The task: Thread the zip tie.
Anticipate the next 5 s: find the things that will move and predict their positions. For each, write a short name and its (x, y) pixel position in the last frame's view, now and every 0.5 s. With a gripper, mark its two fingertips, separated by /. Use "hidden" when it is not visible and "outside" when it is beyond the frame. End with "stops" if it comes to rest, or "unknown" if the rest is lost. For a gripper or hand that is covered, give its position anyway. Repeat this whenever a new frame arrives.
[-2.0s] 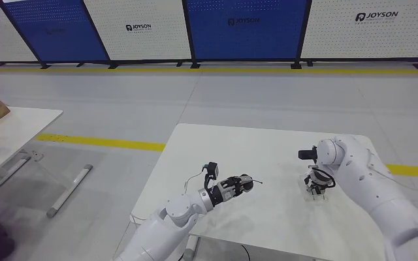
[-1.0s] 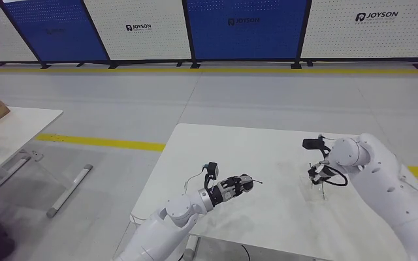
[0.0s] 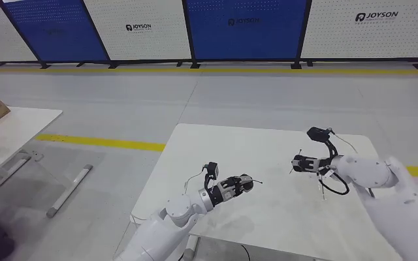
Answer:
black zip tie: (295, 162) (295, 159) (295, 159) (287, 159) (287, 159) (287, 159) (287, 159) (285, 157) (283, 156) (280, 158) (275, 162)
robot's right gripper: (291, 163)/(291, 163) (290, 161)/(290, 161) (290, 161)/(290, 161) (282, 159)/(282, 159) (282, 160)/(282, 160) (282, 160)/(282, 160) (282, 160)/(282, 160) (280, 160)/(280, 160) (278, 155)/(278, 155) (271, 159)/(271, 159) (271, 160)/(271, 160)

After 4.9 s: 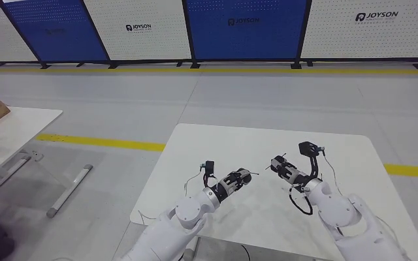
black zip tie: (276, 161) (274, 164) (271, 166) (269, 165) (270, 165) (270, 165) (269, 166) (269, 167) (269, 167) (269, 167) (266, 168)
robot's right gripper: (271, 160)/(271, 160) (268, 163)/(268, 163) (267, 164)/(267, 164) (264, 164)/(264, 164) (264, 165)/(264, 165) (265, 164)/(265, 164) (263, 166)/(264, 166) (264, 165)/(265, 165) (263, 166)/(264, 166) (264, 165)/(264, 165) (260, 166)/(260, 167)

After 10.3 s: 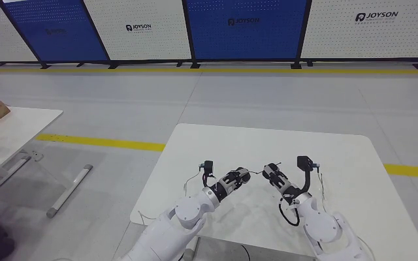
black zip tie: (269, 168) (266, 170) (266, 170) (266, 170) (271, 169) (276, 169) (277, 169) (277, 168) (278, 168) (278, 168) (270, 171)
robot's right gripper: (264, 166)/(264, 166) (260, 168)/(260, 169) (261, 168)/(261, 168) (261, 168)/(261, 168) (263, 167)/(263, 167) (275, 165)/(275, 165) (274, 165)/(274, 165) (273, 166)/(273, 166) (273, 165)/(273, 166) (273, 165)/(273, 166) (265, 168)/(265, 168)

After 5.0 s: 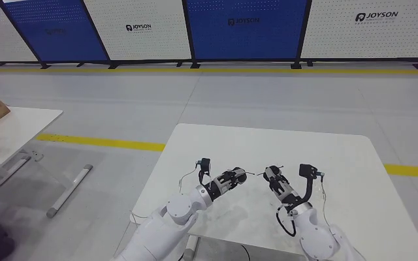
robot's right gripper: (265, 168)/(265, 168) (262, 167)/(262, 167) (263, 168)/(263, 168) (263, 167)/(264, 167) (263, 167)/(263, 167) (262, 167)/(262, 167) (256, 169)/(256, 170) (262, 168)/(263, 168) stops

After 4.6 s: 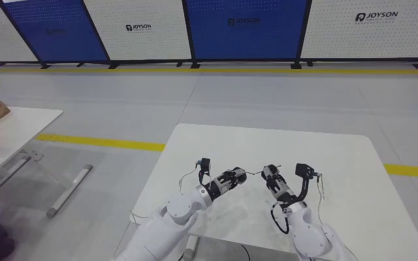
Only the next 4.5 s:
black zip tie: (241, 171) (241, 171) (241, 171) (241, 171) (243, 174) (238, 169) (234, 164) stops
black zip tie: (268, 170) (267, 170) (266, 171) (272, 170) (272, 170) (280, 169) (276, 169) (276, 169) (271, 165) (265, 164)
robot's left gripper: (245, 169)/(245, 169) (245, 169)/(245, 169) (245, 169)/(245, 169) (245, 169)/(245, 169) (246, 170)/(246, 170) (242, 167)/(242, 167) (238, 162)/(238, 162) stops
robot's right gripper: (264, 167)/(264, 167) (263, 167)/(263, 167) (262, 168)/(262, 168) (268, 167)/(269, 167) (267, 167)/(268, 167) (275, 166)/(275, 166) (271, 166)/(271, 166) (271, 166)/(271, 166) (265, 160)/(265, 160) (262, 160)/(262, 160)

